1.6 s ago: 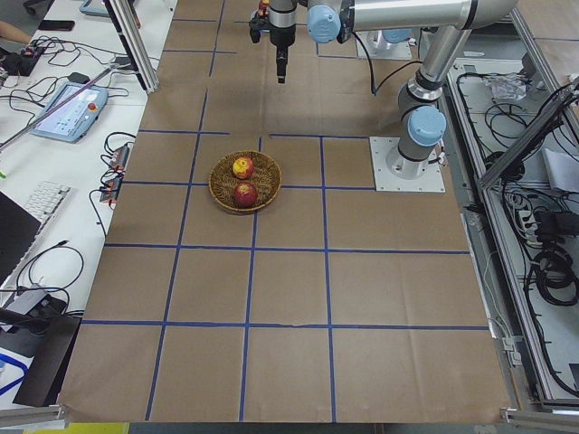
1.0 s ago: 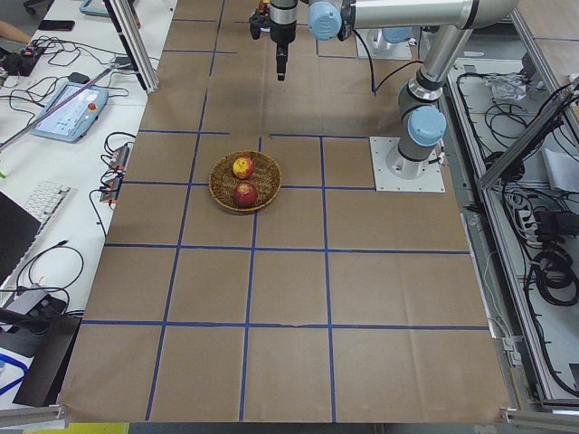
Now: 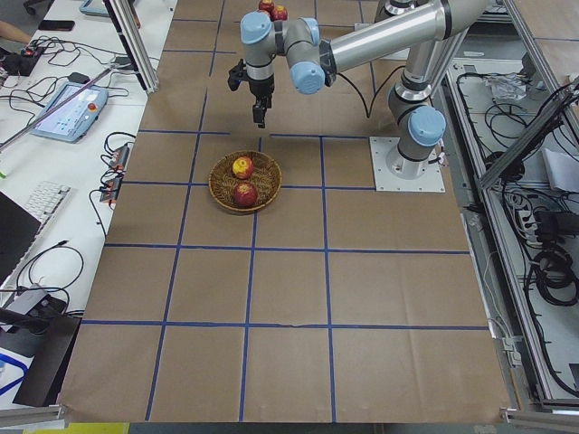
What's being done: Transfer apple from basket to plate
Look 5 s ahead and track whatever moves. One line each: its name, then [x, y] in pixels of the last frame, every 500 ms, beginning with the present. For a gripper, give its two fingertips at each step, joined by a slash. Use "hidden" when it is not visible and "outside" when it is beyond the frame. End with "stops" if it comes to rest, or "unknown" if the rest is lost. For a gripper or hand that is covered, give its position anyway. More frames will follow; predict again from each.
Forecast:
red-yellow apple: [242, 167] [242, 167] [242, 167] [243, 167] [245, 167] [248, 144] [251, 117] [254, 94] [254, 86] [255, 82] [257, 86]
robot's left gripper: [263, 127]/[269, 108] [237, 155]/[252, 139] [233, 166]/[250, 152] [237, 173]/[254, 158] [239, 175]/[254, 161] [237, 170]/[247, 161] [242, 140]/[249, 130] [251, 99]/[255, 90] [251, 84]/[254, 75] [253, 90]/[256, 81] [255, 92]/[258, 83]

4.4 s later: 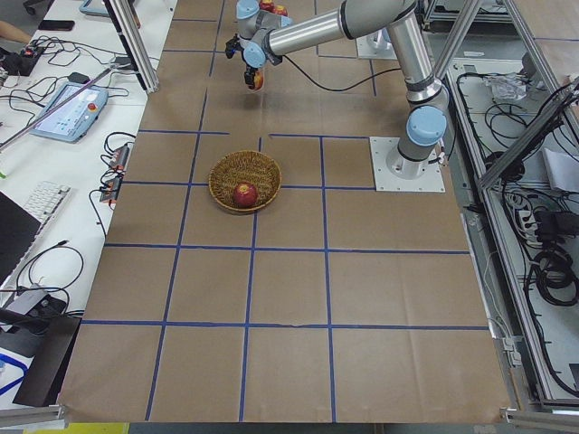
red-yellow apple: [254, 80] [257, 85] [257, 86] [257, 86] [257, 86] [257, 86] [257, 86] [257, 86] [257, 86] [256, 71] [255, 51]
robot's left gripper: [252, 88]/[255, 80] [255, 92]/[258, 83] [254, 93]/[259, 79] [249, 78]/[255, 64] [251, 78]/[258, 62] [262, 75]/[267, 57] [268, 80]/[273, 62] stops
robot's right gripper: outside outside outside outside outside [259, 27]/[261, 14] [253, 68]/[255, 55] [254, 89]/[255, 76] [256, 95]/[257, 82] [258, 95]/[258, 85] [252, 84]/[253, 76]

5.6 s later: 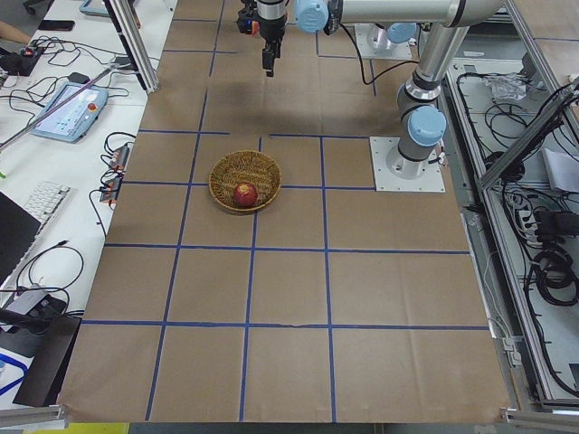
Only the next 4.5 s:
robot's right gripper: [250, 35]/[251, 28] [263, 8]/[262, 1] [270, 2]/outside [272, 8]/[270, 2] [272, 6]/outside outside outside outside stops

